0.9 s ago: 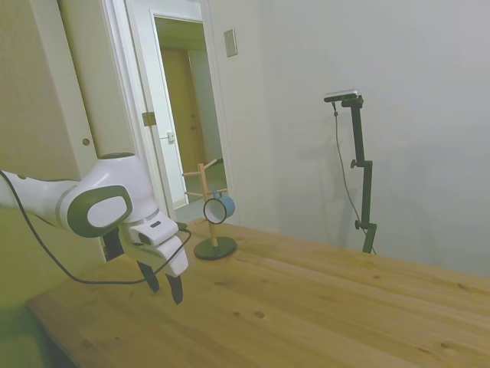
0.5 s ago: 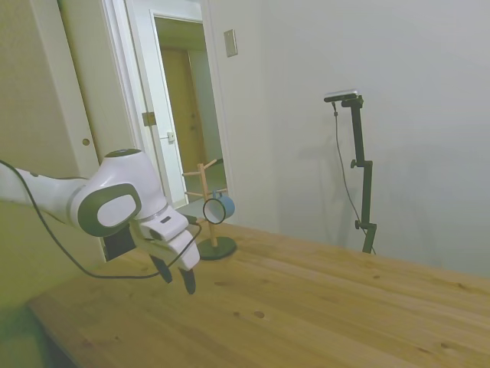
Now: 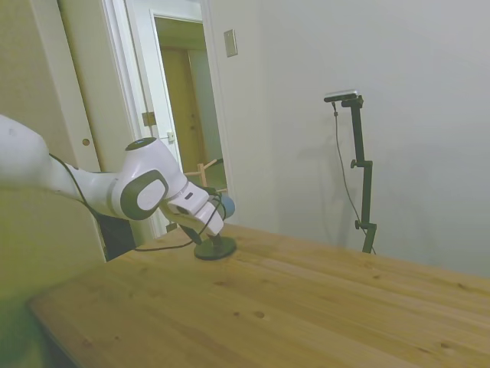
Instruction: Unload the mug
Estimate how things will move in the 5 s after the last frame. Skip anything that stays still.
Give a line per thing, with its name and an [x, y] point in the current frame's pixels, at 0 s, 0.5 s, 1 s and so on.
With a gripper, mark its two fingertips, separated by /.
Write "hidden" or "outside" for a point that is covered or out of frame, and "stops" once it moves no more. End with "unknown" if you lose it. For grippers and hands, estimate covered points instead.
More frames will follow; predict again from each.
blue mug: [219, 209] [219, 209] [219, 209] [219, 209] [219, 209] [218, 207] [216, 205] [222, 203] [236, 205] [236, 236] [225, 270]
gripper: [222, 249]/[202, 242] [232, 229]/[213, 223] [242, 221]/[224, 215] [244, 220]/[226, 214] [240, 218]/[225, 213] [232, 215]/[225, 213] [229, 212]/[228, 212] [229, 206]/[229, 206] [246, 205]/[246, 205] [253, 239]/[253, 239] [236, 278]/[236, 278]

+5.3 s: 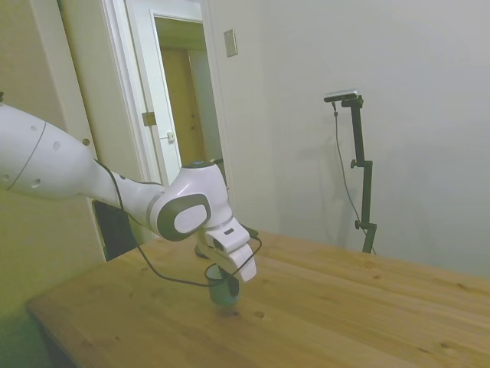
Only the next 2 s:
gripper: [235, 292]/[235, 292] [235, 299]/[235, 299] [237, 300]/[237, 300] [239, 302]/[239, 302] [245, 299]/[239, 295]

